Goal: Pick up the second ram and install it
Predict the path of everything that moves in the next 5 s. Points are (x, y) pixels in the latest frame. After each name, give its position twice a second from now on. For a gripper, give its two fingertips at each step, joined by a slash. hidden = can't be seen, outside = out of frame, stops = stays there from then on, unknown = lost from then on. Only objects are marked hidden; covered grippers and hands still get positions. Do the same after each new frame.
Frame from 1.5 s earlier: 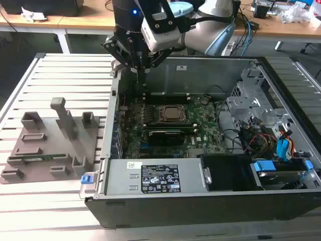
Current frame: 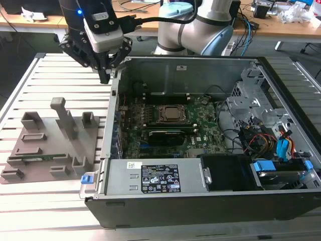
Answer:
black two-finger gripper: (103, 83)/(106, 83) (93, 84)/(97, 83) (83, 84)/(87, 83) (74, 84)/(78, 84) (64, 85)/(68, 84) (56, 85)/(60, 85) (49, 85)/(53, 85) (39, 86)/(43, 85) (30, 86)/(34, 86) (21, 87)/(25, 87) (13, 88)/(17, 87)

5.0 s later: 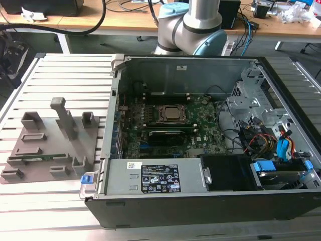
black two-finger gripper: (13, 88)/(17, 87) (12, 91)/(16, 90) (12, 93)/(16, 92) (12, 94)/(16, 93) (11, 95)/(15, 94) stops

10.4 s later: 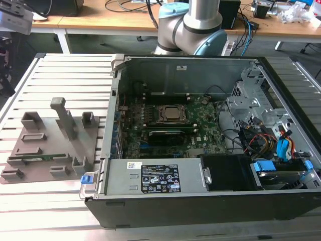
black two-finger gripper: (10, 96)/(13, 93) (10, 96)/(13, 93) (8, 99)/(15, 91) (7, 100)/(15, 91) (10, 103)/(18, 94) (14, 107)/(21, 99) (18, 109)/(25, 101) (21, 111)/(28, 103) (23, 113)/(29, 104) (25, 114)/(31, 106) (26, 116)/(32, 107)

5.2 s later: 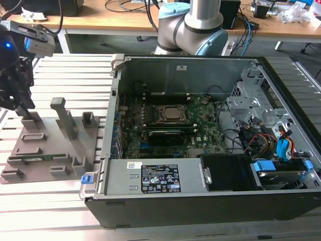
black two-finger gripper: (27, 116)/(33, 107) (28, 118)/(34, 109) (30, 120)/(36, 111) (32, 121)/(37, 112) (33, 122)/(38, 113) (34, 123)/(39, 114) (35, 125)/(41, 116) (35, 131)/(40, 122) (35, 137)/(40, 128) (35, 142)/(41, 133) (38, 147)/(44, 138)

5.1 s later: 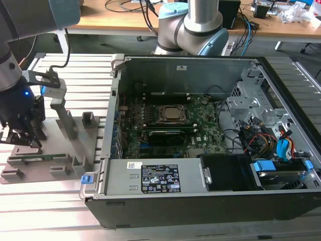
black two-finger gripper: (39, 148)/(44, 139) (40, 149)/(45, 140) (40, 152)/(45, 143) (39, 156)/(44, 147) (39, 159)/(44, 149) (41, 162)/(45, 153) (41, 163)/(46, 154) (42, 162)/(46, 154) (43, 160)/(45, 157) stops

